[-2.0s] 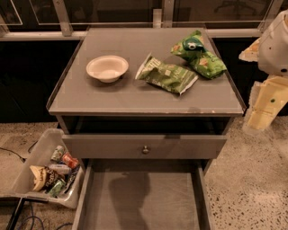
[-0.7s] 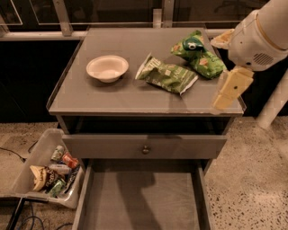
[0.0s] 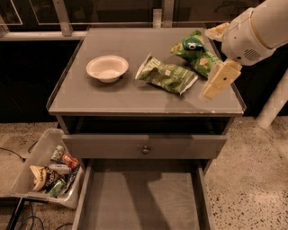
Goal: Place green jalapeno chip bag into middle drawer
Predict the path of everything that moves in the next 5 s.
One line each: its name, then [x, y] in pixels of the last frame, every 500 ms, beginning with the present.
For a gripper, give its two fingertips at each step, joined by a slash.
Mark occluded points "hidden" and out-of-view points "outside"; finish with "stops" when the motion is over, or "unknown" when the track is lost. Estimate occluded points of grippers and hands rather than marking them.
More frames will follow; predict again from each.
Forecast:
robot gripper: [202, 99]/[205, 33] [193, 96]/[197, 35] [182, 95]/[189, 40] [173, 95]/[180, 46] [165, 95]/[172, 50] [161, 96]/[167, 53] [159, 98]/[166, 57] [158, 91]/[162, 63] [156, 84]/[159, 68] [156, 82]/[159, 69] [156, 80]/[158, 69]

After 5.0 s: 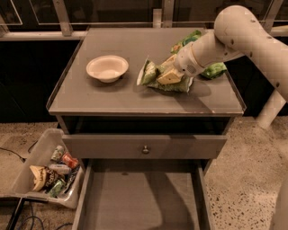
green jalapeno chip bag: [164, 77] [167, 79] [178, 83] [190, 92] [199, 110] [203, 130] [198, 133] [190, 153] [185, 164] [181, 168] [175, 169]
robot gripper: [156, 80]/[158, 69] [160, 81]/[162, 71] [170, 85]/[173, 73] [181, 94]/[185, 81] [191, 112]/[193, 97] [194, 131]/[195, 116] [189, 135]/[191, 119] [181, 155]/[183, 141] [178, 167]/[179, 154] [175, 171]/[177, 159] [170, 172]/[171, 161]

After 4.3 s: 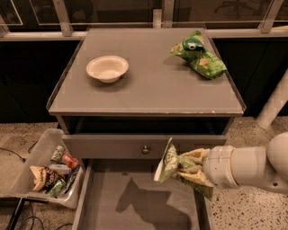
green jalapeno chip bag: [183, 168] [177, 169] [171, 170] [166, 172] [162, 177] [160, 180] [157, 181] [154, 183] [153, 186] [155, 188] [156, 189]
robot gripper: [177, 171]/[179, 159] [172, 172]/[173, 160] [166, 173]/[168, 162] [161, 175]/[163, 164] [157, 178]/[159, 169] [155, 181]/[157, 172] [153, 182]/[155, 173] [151, 185]/[152, 176] [149, 188]/[152, 178] [151, 190]/[154, 181] [151, 191]/[154, 182]

